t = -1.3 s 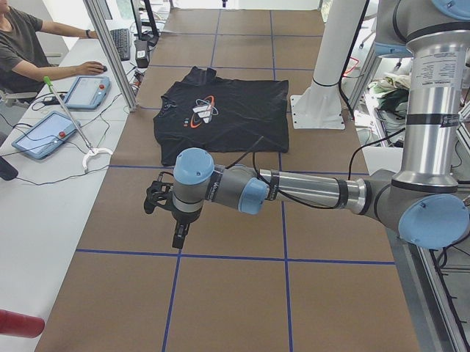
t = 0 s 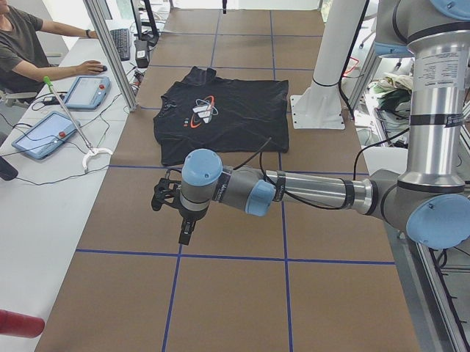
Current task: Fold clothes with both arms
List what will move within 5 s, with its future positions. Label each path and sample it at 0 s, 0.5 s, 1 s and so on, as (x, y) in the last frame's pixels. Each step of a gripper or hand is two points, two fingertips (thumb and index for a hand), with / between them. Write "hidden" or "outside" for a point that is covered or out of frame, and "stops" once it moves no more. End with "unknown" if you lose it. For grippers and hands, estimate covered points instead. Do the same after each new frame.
hand on the left: (98, 66)/(104, 67) (95, 61)/(101, 62) (92, 56)/(97, 57) (88, 51)/(93, 52) (89, 51)/(94, 53) stops
hand on the right: (101, 37)/(107, 35) (97, 41)/(103, 41) (94, 45)/(100, 47) (91, 49)/(96, 53) stops
robot's right gripper: (226, 15)/(226, 8) (218, 33)/(216, 27) (201, 50)/(200, 44) (197, 59)/(196, 53) (195, 65)/(194, 59) (196, 67)/(195, 61) (197, 69)/(196, 64) (197, 68)/(196, 66) (194, 66)/(194, 66) (197, 68)/(197, 68) (198, 83)/(198, 83)

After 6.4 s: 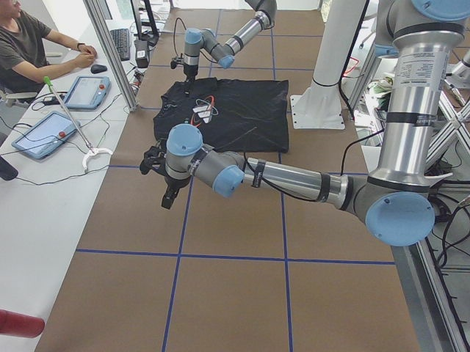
robot's left gripper: (169, 205)/(180, 183) (165, 164)/(174, 145) (158, 163)/(168, 148) (158, 164)/(167, 152) (159, 164)/(167, 155) (161, 164)/(168, 157) (162, 165)/(168, 158) (163, 163)/(164, 162) (167, 149)/(167, 149) (176, 120)/(176, 120) (174, 118)/(174, 117)
robot's right gripper: (188, 97)/(191, 91) (201, 84)/(204, 79) (212, 73)/(215, 68) (215, 68)/(218, 63) stops

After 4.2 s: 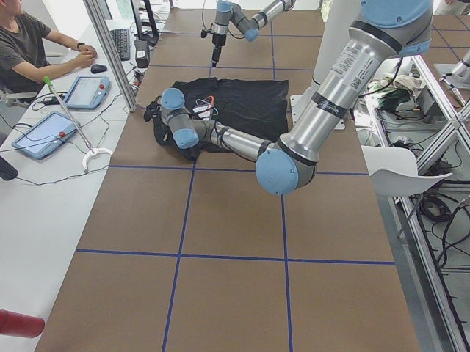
robot's left gripper: (170, 138)/(170, 138) (176, 116)/(176, 116) (173, 119)/(173, 118) (172, 114)/(176, 103) (190, 116)/(194, 99) (195, 118)/(198, 101) stops
robot's right gripper: (215, 67)/(217, 62) (214, 67)/(217, 62) (214, 67)/(217, 62) (213, 68)/(217, 64) (232, 77)/(239, 73) (268, 79)/(275, 74) (280, 82)/(285, 77) (282, 84)/(287, 79) (284, 84)/(288, 80) stops

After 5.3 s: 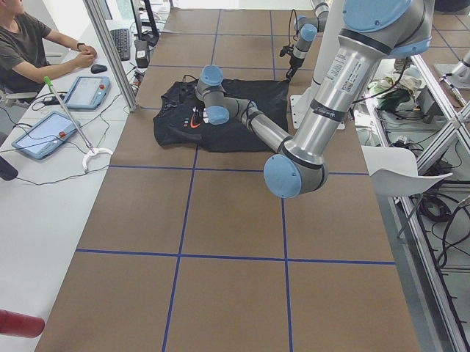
robot's left gripper: (196, 120)/(198, 103) (200, 120)/(200, 103) (234, 128)/(231, 111) (275, 137)/(269, 121) (296, 145)/(288, 132) (294, 149)/(288, 138) (290, 153)/(284, 143) (289, 154)/(284, 145) (284, 149)/(283, 148) (284, 144)/(284, 144) (288, 129)/(288, 129)
robot's right gripper: (288, 82)/(288, 82) (289, 81)/(289, 81) (292, 79)/(292, 79) (294, 78)/(294, 78) (295, 78)/(295, 78) (295, 78)/(295, 78) (295, 78)/(295, 78) (295, 78)/(295, 78) (295, 78)/(295, 78) (295, 75)/(295, 75) (295, 67)/(295, 66)

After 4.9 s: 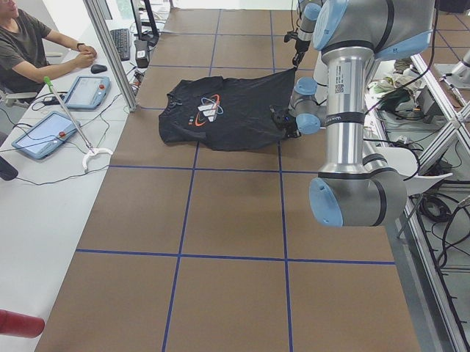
black printed T-shirt: (227, 111) (222, 111) (215, 111) (206, 112) (199, 112) stops
hand on the left: (90, 54)/(95, 56) (98, 60)/(104, 63) (101, 63)/(107, 65) (94, 57)/(99, 59) (89, 53)/(95, 56) stops
robot's left gripper: (287, 134)/(287, 133) (271, 118)/(271, 118) (231, 117)/(231, 117) (200, 119)/(200, 119) (176, 124)/(176, 123) (162, 132)/(162, 132) (159, 139)/(158, 131) (159, 139)/(157, 129) (158, 140)/(156, 130) stops
robot's right gripper: (295, 69)/(295, 69) (284, 61)/(284, 61) (252, 56)/(252, 56) (220, 52)/(220, 52) (197, 58)/(198, 58) (189, 68)/(190, 68) (180, 71)/(184, 68) (190, 71)/(198, 68) (217, 75)/(225, 72) (222, 80)/(230, 76) (218, 82)/(225, 78)

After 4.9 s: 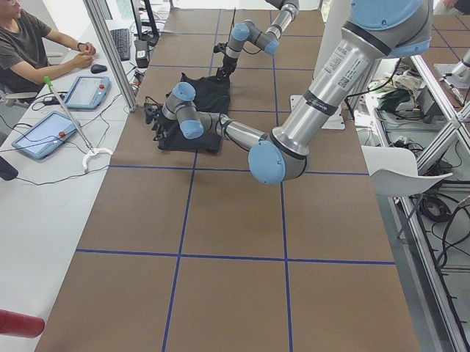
robot's right gripper: (219, 82)/(227, 79) (216, 80)/(222, 76) (216, 80)/(221, 76) (220, 77)/(220, 77) (223, 72)/(223, 72) (226, 75)/(226, 75) (231, 83)/(233, 77) (231, 84)/(231, 76) (227, 81)/(227, 74) stops

